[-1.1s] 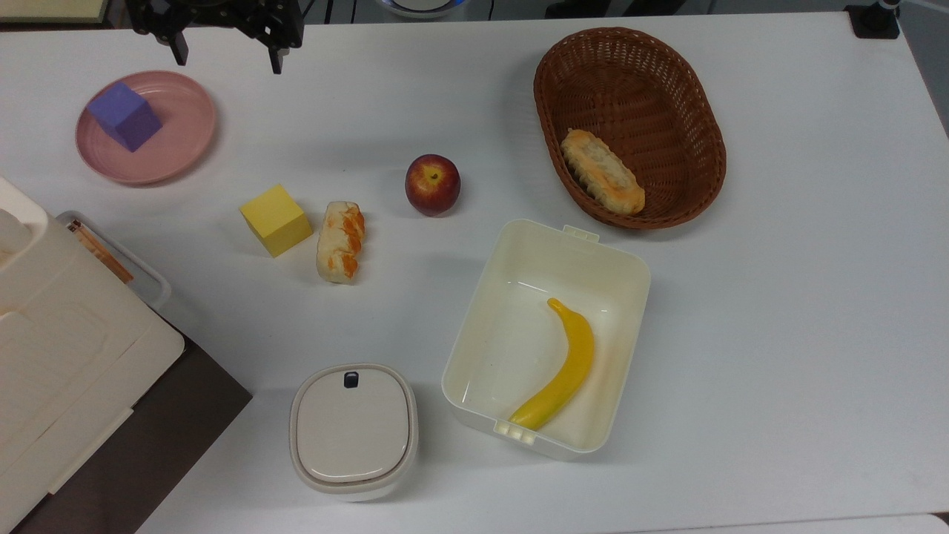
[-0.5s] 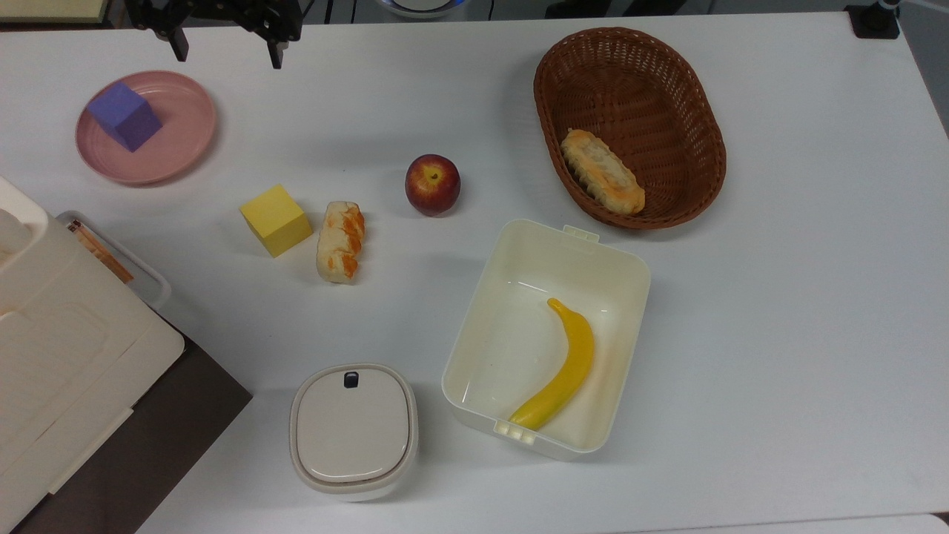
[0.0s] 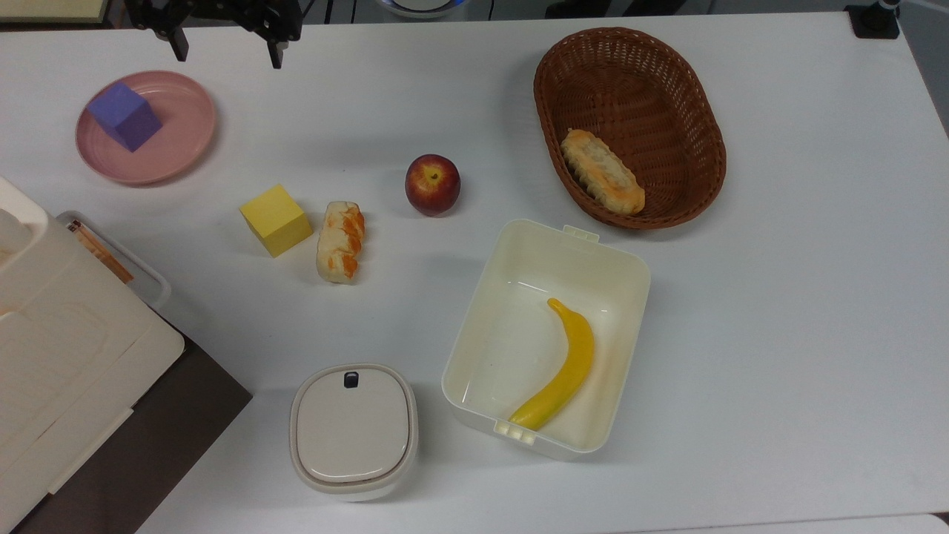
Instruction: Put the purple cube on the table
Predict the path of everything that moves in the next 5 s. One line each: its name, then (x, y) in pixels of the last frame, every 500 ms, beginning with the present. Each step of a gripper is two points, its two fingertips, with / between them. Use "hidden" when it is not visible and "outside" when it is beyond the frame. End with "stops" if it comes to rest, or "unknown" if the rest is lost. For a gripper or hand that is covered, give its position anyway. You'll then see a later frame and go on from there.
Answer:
purple cube: (125, 116) (125, 116) (125, 116) (125, 116) (125, 116) (125, 116) (125, 116) (124, 116) (123, 117) (116, 113) (178, 124)
gripper: (187, 53)/(273, 60) (187, 53)/(273, 60) (180, 53)/(265, 53) (126, 62)/(204, 47) (87, 70)/(153, 43) (68, 86)/(128, 57) (71, 108)/(127, 78) (82, 116)/(133, 83) (92, 125)/(138, 95) (94, 113)/(126, 93) (149, 125)/(182, 102)

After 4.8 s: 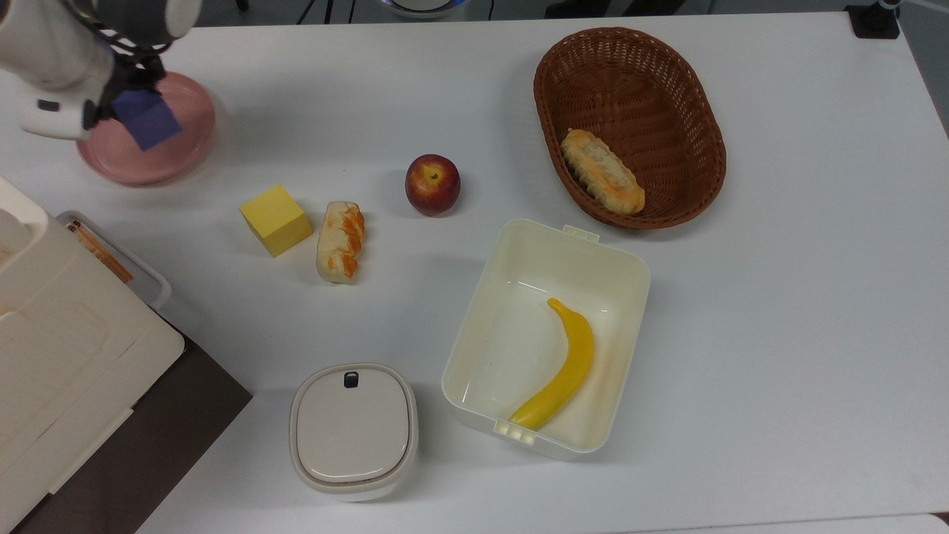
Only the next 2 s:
purple cube: (142, 114) (238, 141) (273, 159) stops
gripper: (114, 112)/(146, 90) (206, 137)/(240, 114) (238, 136)/(294, 96) (234, 100)/(300, 62) (256, 85)/(335, 66)

